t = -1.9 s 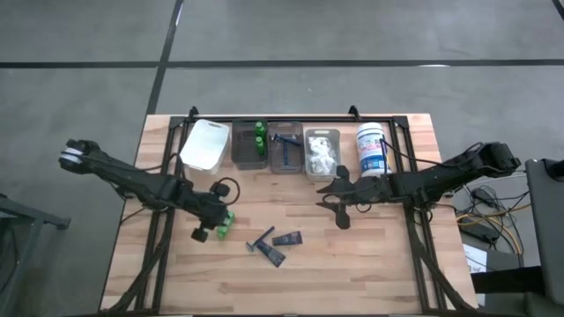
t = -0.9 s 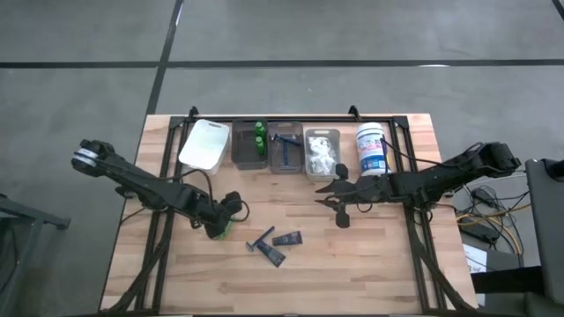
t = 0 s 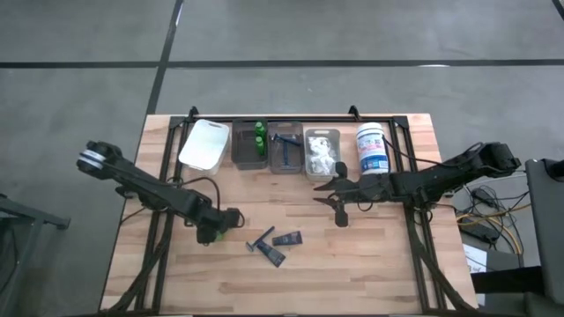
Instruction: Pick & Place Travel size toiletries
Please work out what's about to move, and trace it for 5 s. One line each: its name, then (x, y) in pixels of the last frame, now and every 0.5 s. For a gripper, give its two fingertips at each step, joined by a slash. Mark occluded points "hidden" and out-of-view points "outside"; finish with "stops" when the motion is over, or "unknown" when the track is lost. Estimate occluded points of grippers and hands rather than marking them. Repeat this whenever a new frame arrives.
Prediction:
small green bottle: (225, 225) (233, 219) (240, 212) (249, 203) (259, 190) (267, 179) (267, 179) (266, 179) (266, 179) (266, 171) (265, 155)
robot's left gripper: (231, 224)/(219, 224) (231, 224)/(220, 229) (233, 220)/(228, 228) (250, 191)/(250, 200) (263, 171)/(265, 181) (265, 171)/(267, 181) (264, 172)/(266, 182) (265, 173)/(267, 183) (263, 171)/(266, 184) (242, 161)/(246, 176) (238, 168)/(242, 181)
robot's right gripper: (313, 198)/(313, 191) (313, 197)/(313, 192) (313, 194)/(314, 189) (312, 189)/(316, 177) (302, 189)/(305, 176) (277, 188)/(279, 174) (275, 185)/(276, 173) (275, 182)/(276, 178) (274, 183)/(275, 179) (274, 173)/(274, 168) (269, 157)/(270, 152)

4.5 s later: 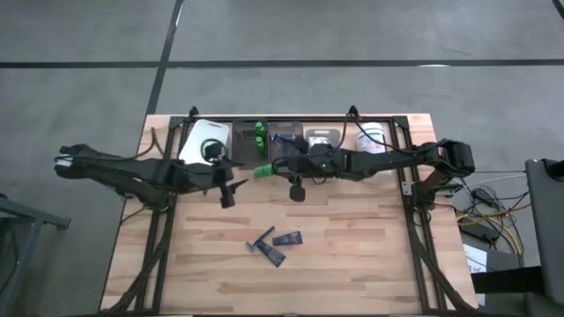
small green bottle: (266, 171) (265, 155) hidden (263, 157) stops
robot's left gripper: (242, 161)/(246, 176) (238, 168)/(242, 181) (239, 173)/(242, 186) stops
robot's right gripper: (274, 173)/(274, 168) (269, 157)/(270, 152) (262, 157)/(262, 152) (266, 152)/(265, 148) (264, 154)/(264, 149) (263, 156)/(263, 151) (263, 156)/(263, 151) (263, 159)/(264, 148) (268, 153)/(269, 139) (289, 160)/(291, 144) (325, 166)/(327, 152)

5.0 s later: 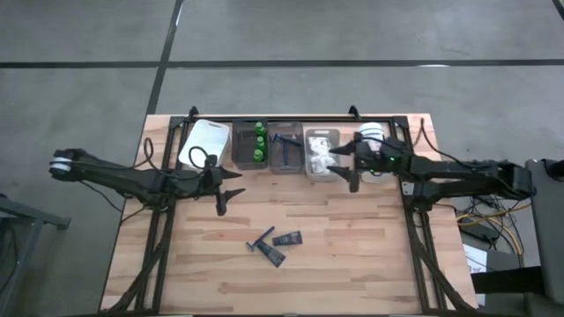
dark blue tube: (287, 239) (287, 239) (287, 239) (287, 239) (287, 239) (287, 239) (283, 240) hidden hidden hidden (272, 234)
robot's left gripper: (241, 173)/(244, 186) (261, 182)/(263, 196) (277, 209)/(278, 223) (287, 227)/(286, 241) (290, 244)/(286, 258) (287, 244)/(283, 257) (284, 244)/(280, 258) (280, 244)/(277, 257) (282, 231)/(282, 245) (279, 233)/(281, 247) (267, 228)/(268, 242)
robot's right gripper: (325, 166)/(327, 152) (344, 179)/(345, 167) (347, 185)/(347, 173) stops

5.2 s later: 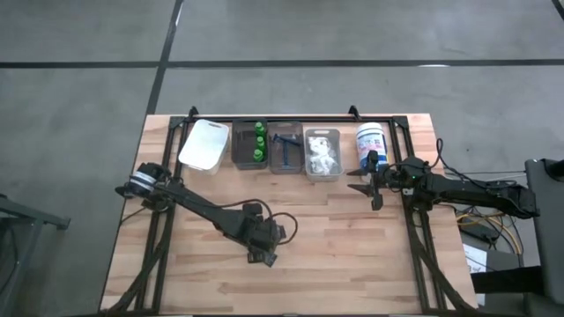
dark blue tube: (272, 234) (273, 232) (273, 229) (273, 228) (266, 212) (245, 179) (221, 145) (212, 136) (211, 141) (213, 146) (214, 148)
robot's left gripper: (266, 229)/(267, 242) (268, 225)/(269, 238) (273, 221)/(274, 234) (274, 225)/(274, 231) (268, 210)/(266, 216) (243, 179)/(244, 186) (216, 137)/(221, 142) (204, 138)/(209, 140) (205, 143)/(210, 146) (205, 138)/(215, 144) (217, 134)/(226, 142)

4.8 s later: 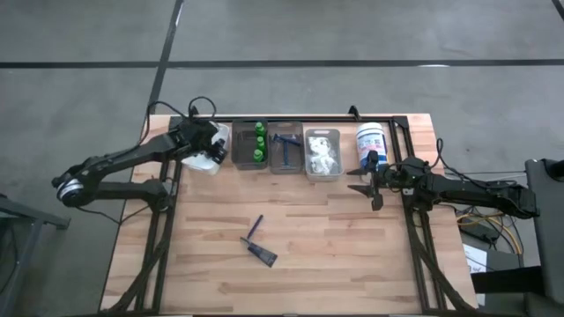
dark blue tube: (263, 254) (263, 254) (263, 254) (263, 254) (263, 254) (264, 253) (264, 252) (265, 250) (266, 235) (263, 215) (250, 192)
robot's left gripper: (211, 134)/(221, 141) (231, 145)/(238, 156) (251, 184)/(252, 198) (265, 210)/(262, 224) (268, 228)/(263, 242) (267, 243)/(262, 257) (265, 244)/(261, 258) (264, 246)/(262, 254) (264, 232)/(263, 241) (257, 211)/(258, 221) (244, 188)/(246, 197)

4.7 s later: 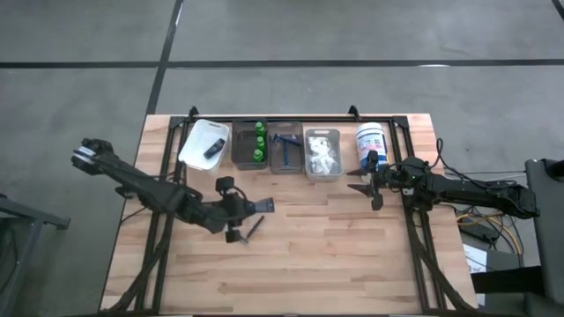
dark blue tube: (260, 207) (243, 182) (225, 157) (212, 138) (212, 142) (212, 146) hidden (212, 149) stops
robot's left gripper: (253, 201)/(254, 211) (237, 177)/(240, 186) (214, 143)/(220, 149) (206, 140)/(213, 143) (207, 147)/(213, 150) (207, 143)/(215, 148) (212, 139)/(221, 145) (231, 150)/(238, 159) (248, 194)/(250, 206) (260, 215)/(261, 227) (265, 220)/(266, 232)

